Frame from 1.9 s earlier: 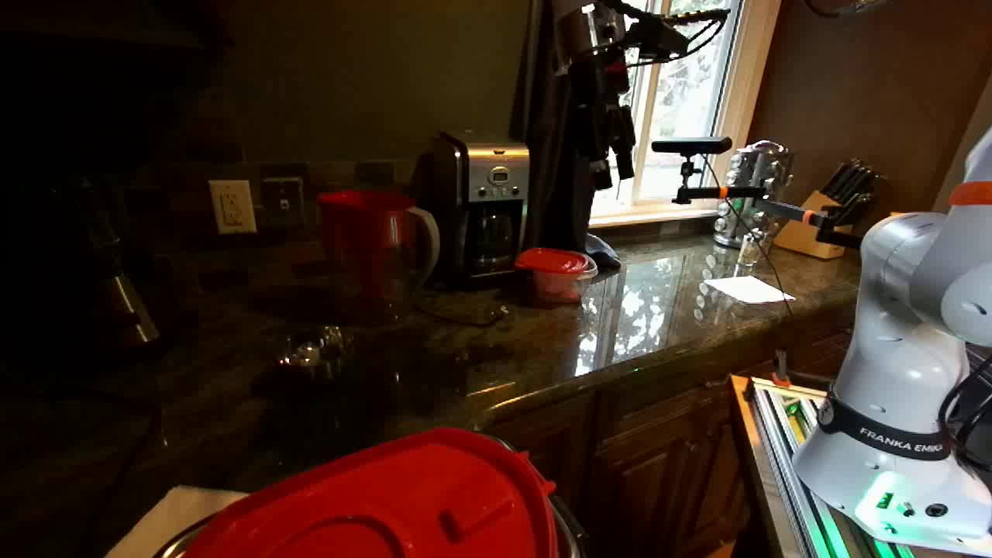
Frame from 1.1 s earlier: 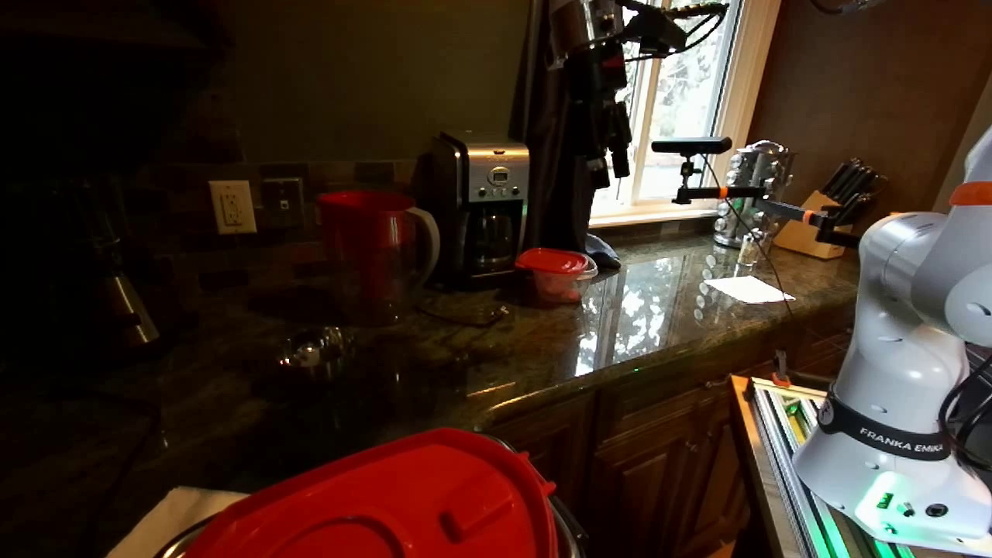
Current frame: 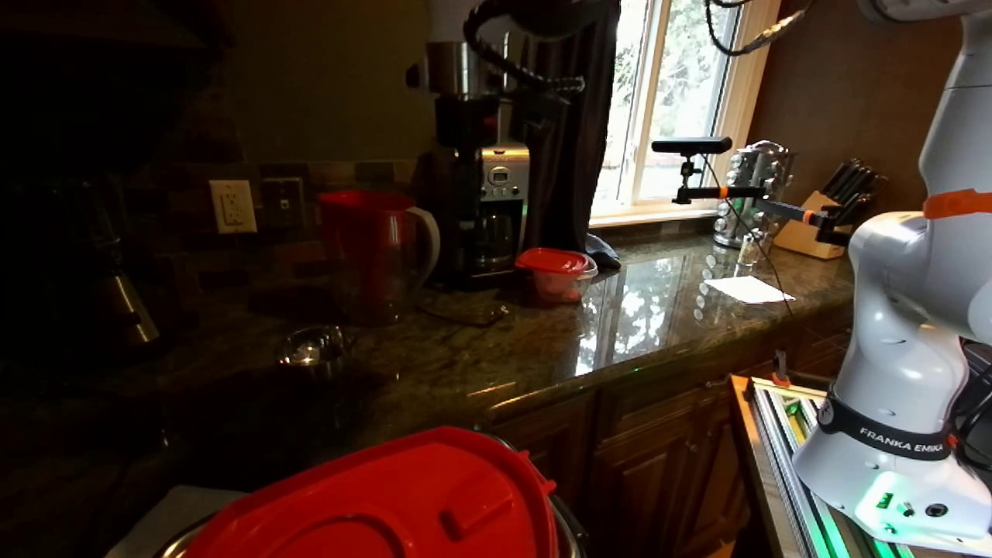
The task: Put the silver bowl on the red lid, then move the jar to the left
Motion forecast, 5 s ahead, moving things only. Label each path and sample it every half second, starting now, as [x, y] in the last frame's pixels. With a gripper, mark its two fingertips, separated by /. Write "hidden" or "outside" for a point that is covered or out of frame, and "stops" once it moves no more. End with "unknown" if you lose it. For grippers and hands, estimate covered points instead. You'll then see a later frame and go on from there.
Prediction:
silver bowl: [315, 353] [315, 353] [315, 353] [315, 353] [313, 353] [307, 351] [294, 336] [340, 314] [409, 301] [460, 292] [512, 283]
gripper: [473, 221]/[468, 244] [438, 231]/[435, 261] [374, 255]/[376, 287] [342, 336]/[359, 367] [320, 352]/[340, 378] [321, 367]/[328, 375] [305, 350]/[306, 351] [346, 317]/[347, 319] [405, 323]/[405, 324] [445, 298]/[445, 299] [509, 287]/[508, 288]

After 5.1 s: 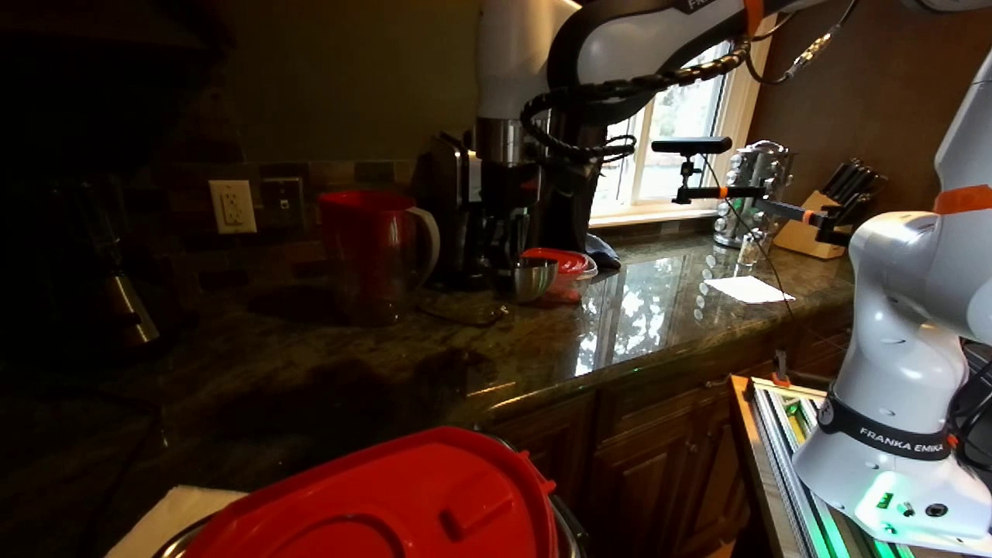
silver bowl: [525, 281] [542, 245] [560, 228] [562, 231] [572, 236] [579, 237] [575, 240] [565, 247] stops
gripper: [507, 286]/[507, 287] [517, 244]/[516, 244] [534, 226]/[532, 226] [538, 231]/[536, 231] [549, 236]/[547, 236] [555, 236]/[553, 236] [552, 242]/[551, 243] [553, 246]/[543, 250] [559, 229]/[532, 240] [539, 204]/[508, 214] [531, 204]/[502, 214]

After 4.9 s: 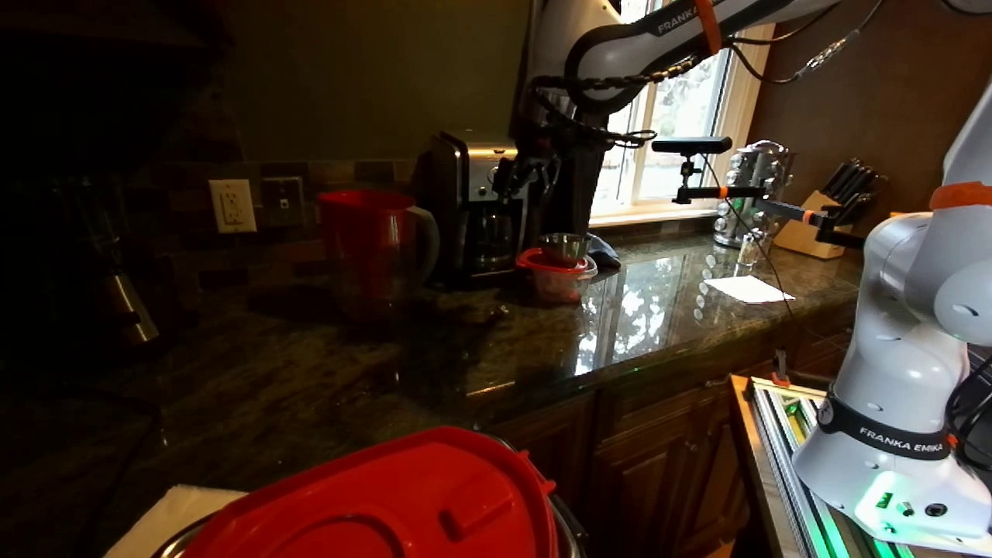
clear pitcher with red top: [372, 256] [372, 256] [372, 256] [372, 256] [372, 256] [377, 255] [375, 258] [368, 263] [361, 268] [317, 280] [273, 291]
gripper: [534, 205]/[504, 215] [469, 189]/[446, 202] [398, 176]/[381, 194] [372, 196]/[354, 213] [360, 216]/[347, 225] [362, 225]/[360, 227] [357, 226]/[356, 227] [387, 214]/[388, 215] [381, 228]/[382, 229] [353, 240]/[356, 242] [340, 253]/[344, 254]

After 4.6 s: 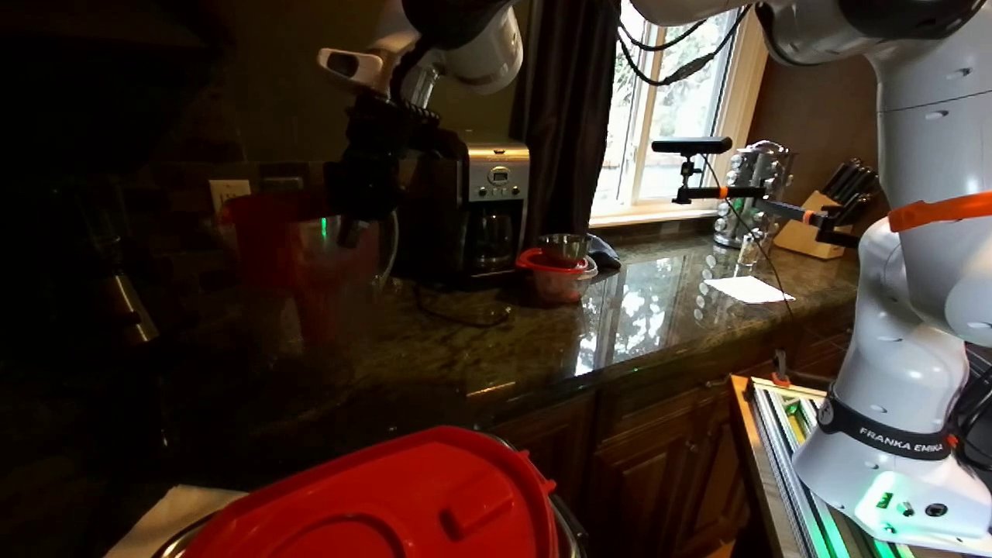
clear pitcher with red top: [307, 282] [264, 294] [222, 305] [145, 323] [81, 349] [46, 379] [19, 394] [10, 391] stops
gripper: [346, 245]/[349, 246] [337, 256]/[341, 258] [317, 261]/[323, 263] [242, 288]/[249, 291] [198, 325]/[205, 327] [136, 366]/[145, 368] [101, 376]/[110, 378] [54, 348]/[103, 363] outside/[114, 339] outside/[89, 276] [153, 181]/[199, 235]

